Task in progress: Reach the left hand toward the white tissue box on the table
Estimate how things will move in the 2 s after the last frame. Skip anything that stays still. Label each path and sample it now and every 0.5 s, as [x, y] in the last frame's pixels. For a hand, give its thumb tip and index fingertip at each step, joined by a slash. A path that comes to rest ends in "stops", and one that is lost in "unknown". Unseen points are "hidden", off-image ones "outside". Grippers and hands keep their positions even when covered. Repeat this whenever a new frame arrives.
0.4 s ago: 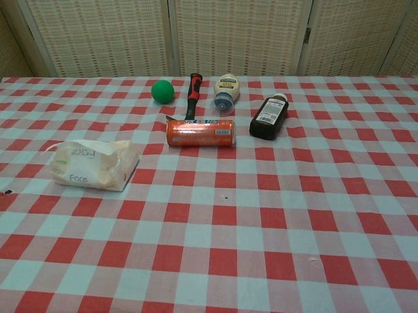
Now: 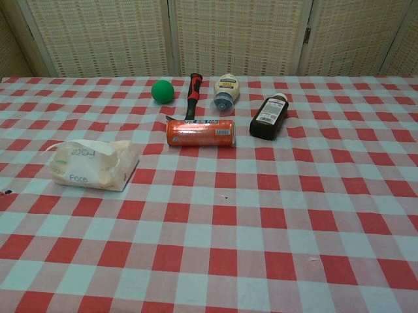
white tissue: [84, 146] [84, 146] [84, 146] [89, 147] [57, 143]
left robot hand: outside [20, 173]/[43, 123] [55, 173]/[73, 136] [77, 153]/[80, 137] [16, 137]/[22, 132]

